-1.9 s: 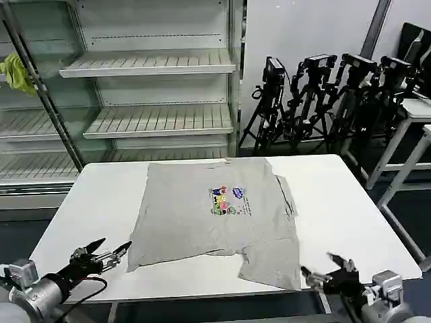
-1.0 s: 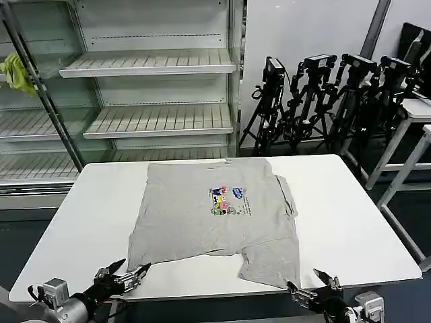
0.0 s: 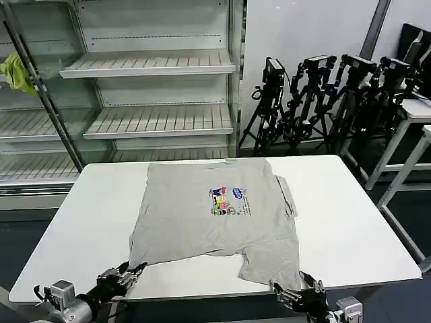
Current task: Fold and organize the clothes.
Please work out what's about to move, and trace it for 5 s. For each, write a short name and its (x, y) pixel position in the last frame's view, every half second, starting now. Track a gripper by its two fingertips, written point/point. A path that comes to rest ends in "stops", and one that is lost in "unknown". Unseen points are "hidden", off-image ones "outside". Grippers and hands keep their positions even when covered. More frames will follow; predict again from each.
grey T-shirt with cartoon print: (216, 214) (216, 214) (216, 214) (215, 215) (214, 217) (214, 216) (214, 208) (214, 202) stops
robot's left gripper: (139, 262)/(142, 263) (140, 263)/(141, 264) (140, 262)/(141, 262) (135, 260)/(136, 261) (129, 264)/(130, 265) (126, 246)/(127, 246) (128, 227)/(129, 228) (132, 216)/(133, 217) (134, 209)/(135, 209) (140, 208)/(141, 209) (133, 204)/(152, 211)
robot's right gripper: (275, 282)/(293, 276) (285, 285)/(285, 285) (286, 285)/(286, 285) (290, 276)/(290, 276) (297, 267)/(297, 267) (298, 242)/(298, 242) (292, 219)/(292, 219) (291, 200)/(291, 200) (283, 194)/(283, 194) (282, 193)/(282, 193) (275, 199)/(294, 187)

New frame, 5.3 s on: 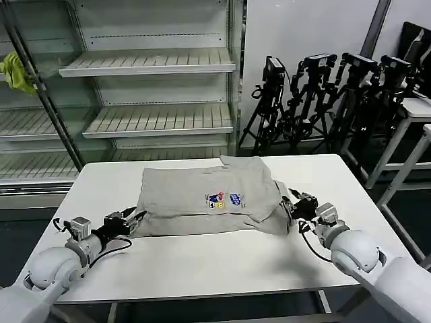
grey T-shirt with cartoon print: (214, 199) (214, 199) (214, 199) (214, 199) (214, 199) (214, 199) (214, 199) (215, 204) (216, 210) (218, 219) (217, 229)
robot's left gripper: (129, 204)/(149, 211) (124, 212)/(144, 219) (129, 223)/(148, 229) (130, 225)/(149, 231) (132, 226)/(148, 231) (139, 229)/(141, 229) (139, 229)/(140, 229) (138, 231)/(139, 232) (134, 245)/(135, 245) (129, 259)/(131, 260) (125, 269)/(126, 270)
robot's right gripper: (281, 196)/(301, 184) (286, 207)/(307, 196) (280, 228)/(301, 216) (277, 234)/(297, 223) (280, 233)/(290, 228) (285, 232)/(285, 232) (287, 233)/(287, 233) (293, 234)/(293, 234) (306, 238)/(306, 238) (313, 251)/(313, 251) (314, 257)/(314, 257)

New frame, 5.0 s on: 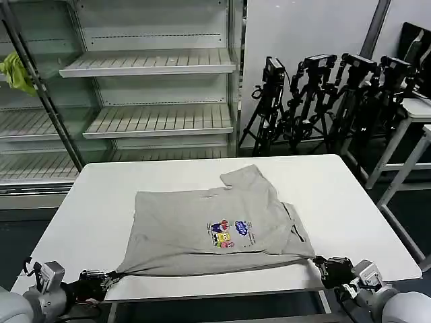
robot's left gripper: (125, 269)/(126, 270) (114, 265)/(134, 280) (112, 258)/(133, 273) (105, 238)/(128, 250) (97, 205)/(121, 214) (95, 185)/(118, 190) (107, 184)/(128, 188) (121, 186)/(141, 190) (136, 186)/(155, 191) (137, 189)/(156, 194) (137, 190)/(156, 195)
robot's right gripper: (314, 257)/(314, 257) (304, 268)/(323, 252) (303, 260)/(324, 244) (305, 244)/(327, 230) (307, 208)/(331, 198) (284, 175)/(305, 169) (260, 160)/(279, 156) (248, 163)/(266, 159) (247, 164)/(265, 162) (247, 168)/(264, 166) (246, 169)/(264, 167)

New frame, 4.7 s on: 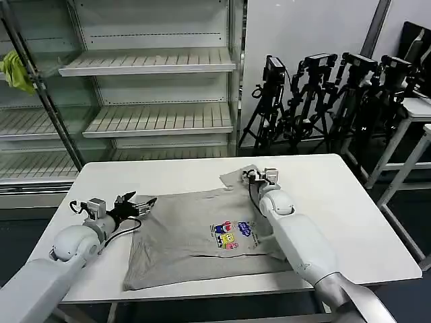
robot's left gripper: (137, 190)/(156, 195) (134, 190)/(152, 195) (140, 194)/(147, 195) (141, 195)/(143, 196) (140, 197)/(141, 197) (142, 196)/(143, 196) (141, 192)/(142, 192) (137, 193)/(138, 193) (125, 199)/(126, 200) (130, 210)/(131, 210) (128, 209)/(129, 209)
robot's right gripper: (246, 168)/(264, 166) (246, 169)/(264, 167) (247, 170)/(265, 167) (255, 170)/(255, 170) (255, 171)/(255, 171) (257, 170)/(257, 170) (256, 163)/(256, 163) (259, 162)/(259, 162) (277, 169)/(277, 169) (291, 180)/(291, 180) (291, 190)/(291, 190)

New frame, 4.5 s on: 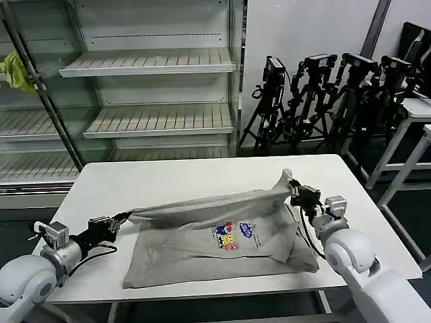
grey T-shirt with cartoon print: (221, 236) (220, 236) (219, 236) (219, 238) (220, 242) (221, 245) stops
robot's left gripper: (130, 210)/(131, 210) (128, 209)/(129, 209) (123, 203)/(124, 203) (124, 205)/(125, 206) (126, 213)/(127, 213) (125, 217)/(126, 217) (126, 226)/(127, 227) (117, 230)/(137, 243) (115, 232)/(135, 245) (111, 229)/(133, 236) (117, 240)/(138, 243)
robot's right gripper: (291, 180)/(291, 180) (291, 190)/(291, 190) (285, 181)/(285, 181) (283, 182)/(283, 182) (284, 193)/(284, 193) (283, 204)/(283, 204) (284, 209)/(284, 209) (275, 218)/(295, 208) (283, 216)/(304, 206) (301, 194)/(325, 186) (304, 189)/(330, 181)

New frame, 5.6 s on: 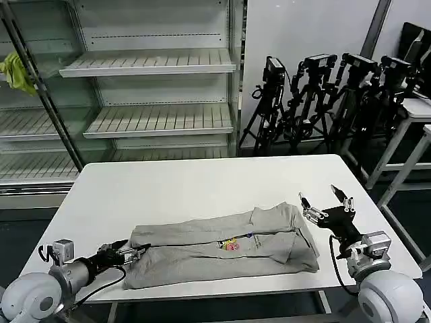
grey T-shirt with cartoon print: (223, 248) (223, 248) (223, 248) (224, 248) (224, 248) (216, 247) (201, 245) (187, 242) (173, 239) (177, 240) (187, 242)
robot's left gripper: (129, 237)/(149, 240) (136, 240)/(155, 244) (147, 243)/(148, 243) (148, 245)/(149, 245) (148, 246)/(149, 246) (142, 244)/(144, 244) (117, 230)/(119, 231) (87, 206)/(89, 207) (109, 199)/(110, 200) (146, 210)/(147, 211) (181, 202)/(182, 202)
robot's right gripper: (302, 192)/(329, 185) (299, 197)/(325, 190) (297, 201)/(323, 194) (296, 203)/(322, 196) (295, 205)/(321, 199) (295, 204)/(321, 197) (294, 198)/(320, 192) (293, 195)/(319, 188) (297, 193)/(324, 187) (311, 187)/(338, 181) (323, 185)/(351, 178)

